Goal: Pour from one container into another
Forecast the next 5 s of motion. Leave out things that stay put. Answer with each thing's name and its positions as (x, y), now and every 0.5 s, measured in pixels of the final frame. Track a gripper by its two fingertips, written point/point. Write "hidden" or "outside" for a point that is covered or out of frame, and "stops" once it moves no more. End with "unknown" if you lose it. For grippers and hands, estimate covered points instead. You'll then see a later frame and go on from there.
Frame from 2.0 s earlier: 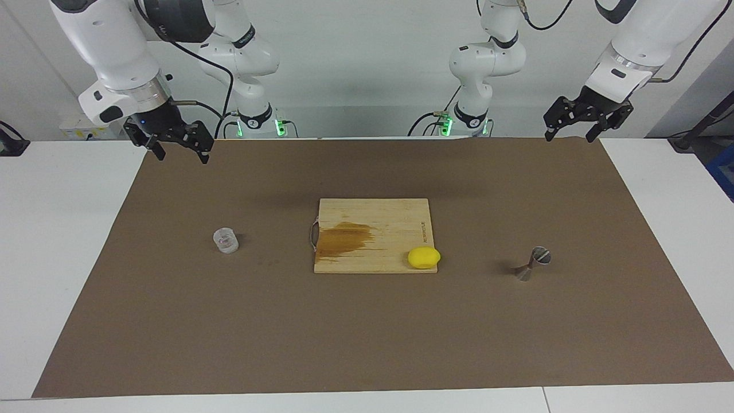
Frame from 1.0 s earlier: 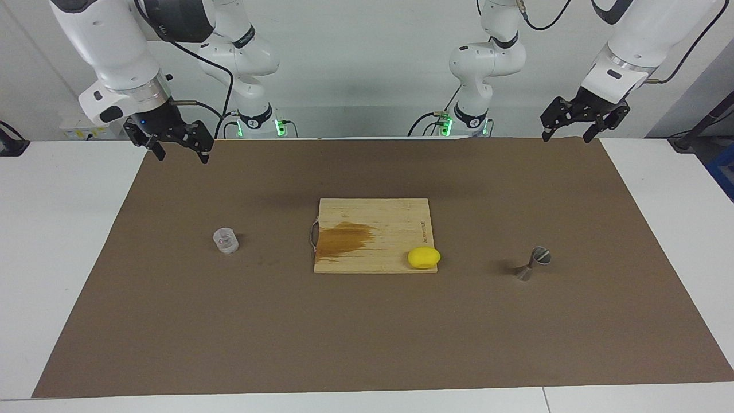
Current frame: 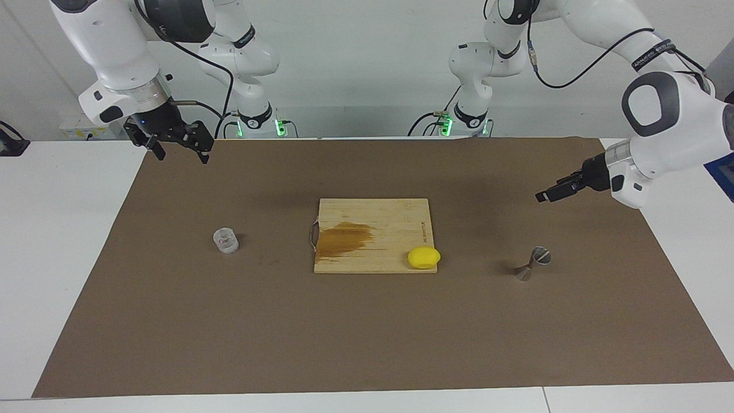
robot's left gripper: (538, 198)/(557, 185) (557, 224)/(548, 198) (578, 239)/(552, 213) (586, 251)/(554, 229) (587, 259)/(555, 238) (581, 263)/(549, 243) (565, 266)/(533, 245) (553, 266)/(524, 246) (550, 266)/(525, 249) (550, 266)/(525, 250) (544, 265)/(527, 254)

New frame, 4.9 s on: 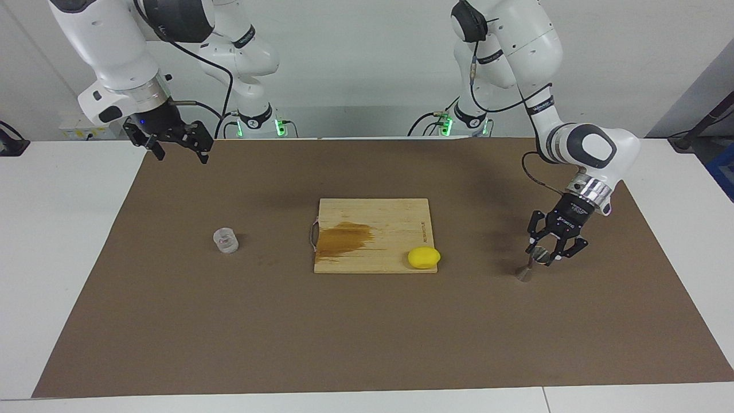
metal jigger: (533, 264) (525, 264) (484, 255) (419, 239) (378, 231) (350, 222) (344, 220) (348, 225) stops
robot's left gripper: (544, 265)/(528, 254) (542, 265)/(525, 254) (496, 255)/(481, 239) (428, 240)/(417, 222) (377, 230)/(368, 213) (351, 221)/(343, 205) (348, 221)/(340, 206) (347, 224)/(339, 210) (347, 226)/(339, 212) (348, 227)/(339, 213) (355, 231)/(339, 205)
robot's right gripper: (164, 157)/(204, 160) (164, 157)/(204, 161) (164, 157)/(204, 161) (169, 153)/(204, 164) (186, 148)/(207, 168) (192, 166)/(199, 193) (193, 189)/(195, 218) (202, 211)/(203, 240) (213, 229)/(215, 256) (223, 226)/(225, 252) (225, 226)/(228, 252)

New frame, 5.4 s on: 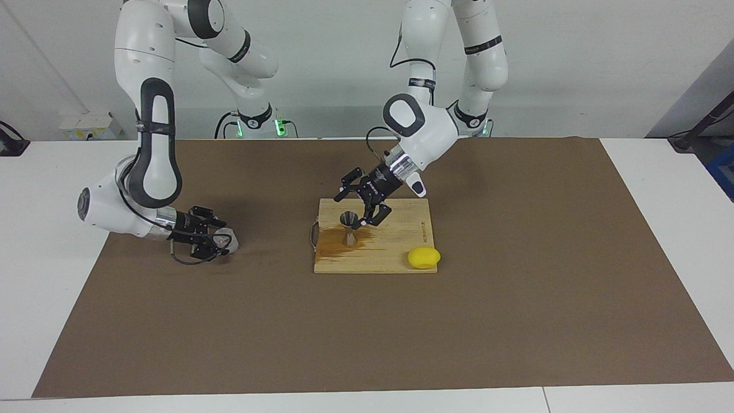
small clear glass: (226, 240) (226, 237) (229, 232) (247, 226) (278, 222) (309, 219) (324, 217) (328, 217) stops
robot's left gripper: (353, 229)/(336, 203) (418, 232)/(393, 205) (544, 252)/(505, 230) (627, 249)/(584, 233) (666, 238)/(630, 222) (674, 220)/(655, 204) (669, 210)/(668, 193) (608, 171)/(635, 162) (566, 151)/(601, 151) (544, 152)/(579, 150) (555, 148)/(591, 146)
robot's right gripper: (225, 226)/(228, 251) (228, 230)/(231, 248) (228, 232)/(230, 245) (248, 222)/(249, 237) (279, 222)/(278, 237) (302, 220)/(301, 235) (323, 218)/(324, 233) (327, 214)/(331, 228) stops

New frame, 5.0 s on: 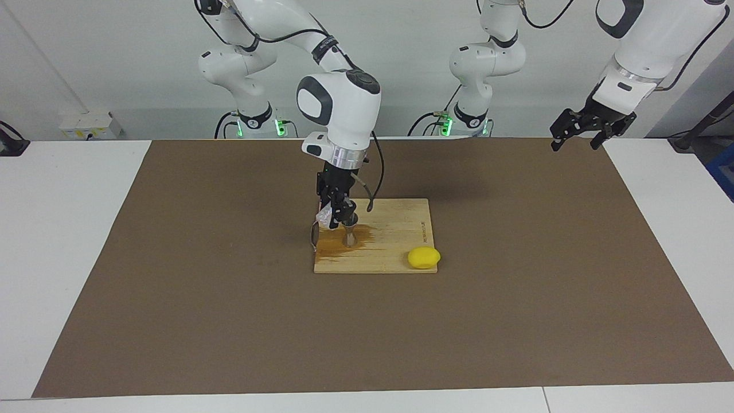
small clear glass: (329, 213) (334, 213) (335, 213) (333, 213) (329, 218) (284, 231) (239, 239) (214, 242) stops
robot's right gripper: (324, 215)/(332, 227) (329, 212)/(336, 225) (332, 211)/(338, 224) (330, 212)/(335, 225) (321, 218)/(325, 233) (283, 230)/(281, 246) (239, 234)/(235, 250) (220, 238)/(217, 253) (218, 232)/(213, 257) (205, 217)/(201, 244) (211, 199)/(231, 212)

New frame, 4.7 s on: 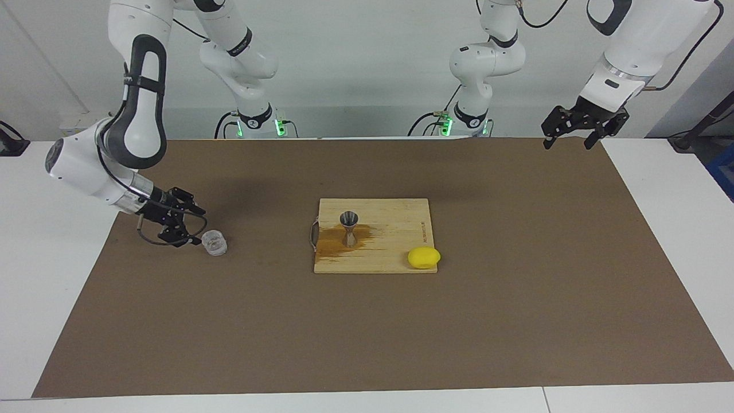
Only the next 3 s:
robot's right gripper: (203, 202)/(209, 226) (214, 204)/(243, 211) (198, 199)/(234, 202) (180, 164)/(219, 167) (179, 153)/(220, 155) stops

